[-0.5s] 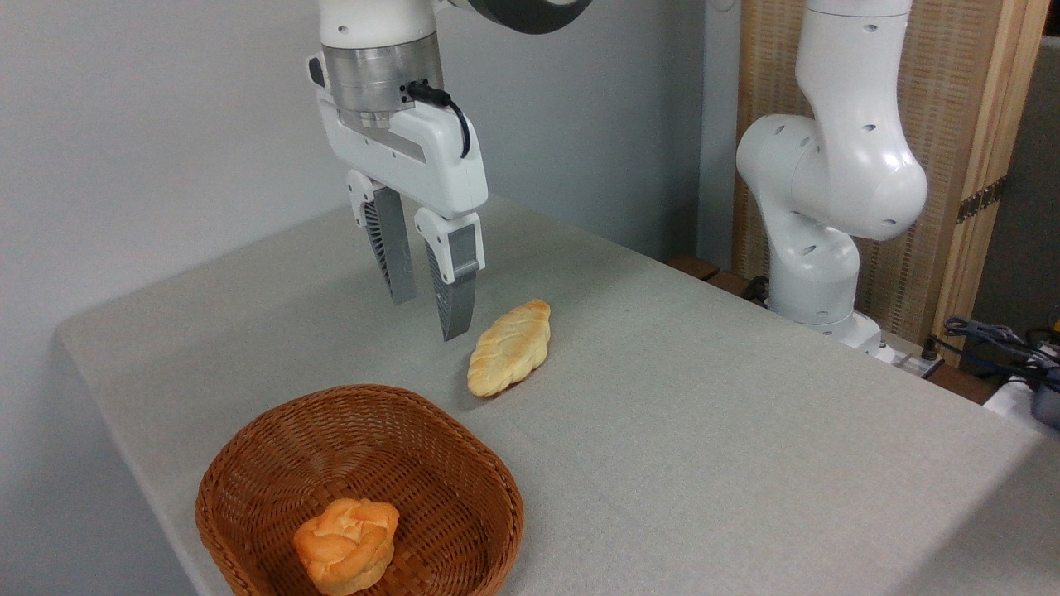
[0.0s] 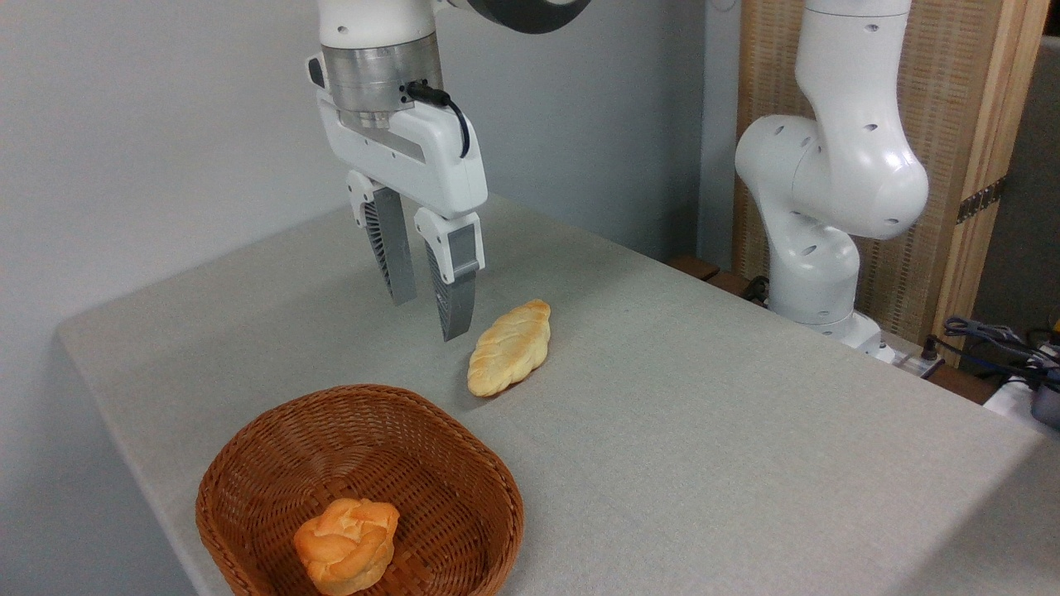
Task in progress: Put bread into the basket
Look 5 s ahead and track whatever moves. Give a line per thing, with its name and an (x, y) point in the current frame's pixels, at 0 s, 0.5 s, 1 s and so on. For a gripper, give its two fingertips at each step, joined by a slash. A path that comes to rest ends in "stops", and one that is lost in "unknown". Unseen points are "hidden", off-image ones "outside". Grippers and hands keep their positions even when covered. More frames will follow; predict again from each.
pale oblong braided bread: (510, 348) (510, 348) (510, 348) (510, 348) (510, 348) (509, 349) (508, 347) (507, 346) (505, 344) (492, 331) (404, 337)
robot gripper: (402, 301)/(455, 336) (437, 315)/(482, 345) (471, 328)/(509, 354) (487, 337)/(522, 362) (481, 343)/(519, 369) (485, 350)/(521, 373) (486, 352)/(518, 372) (489, 354)/(513, 368) (490, 354)/(508, 364) (475, 334)/(494, 344) (386, 334)/(411, 350)

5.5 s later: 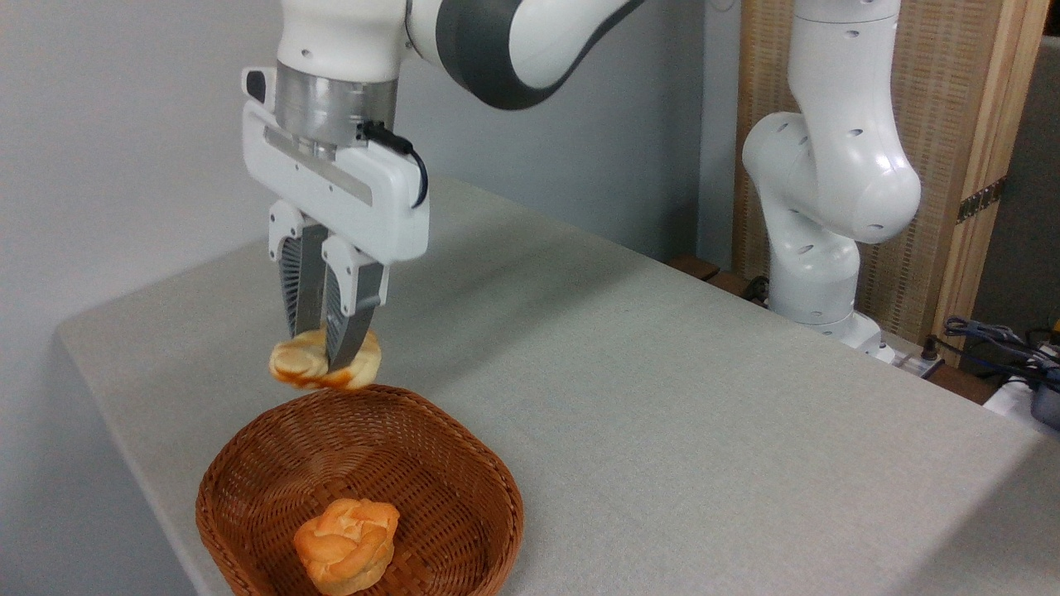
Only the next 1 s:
pale oblong braided bread: (325, 359) (330, 386) (330, 386)
robot gripper: (308, 353)/(338, 371) (303, 374)/(349, 409) (298, 371)/(351, 409)

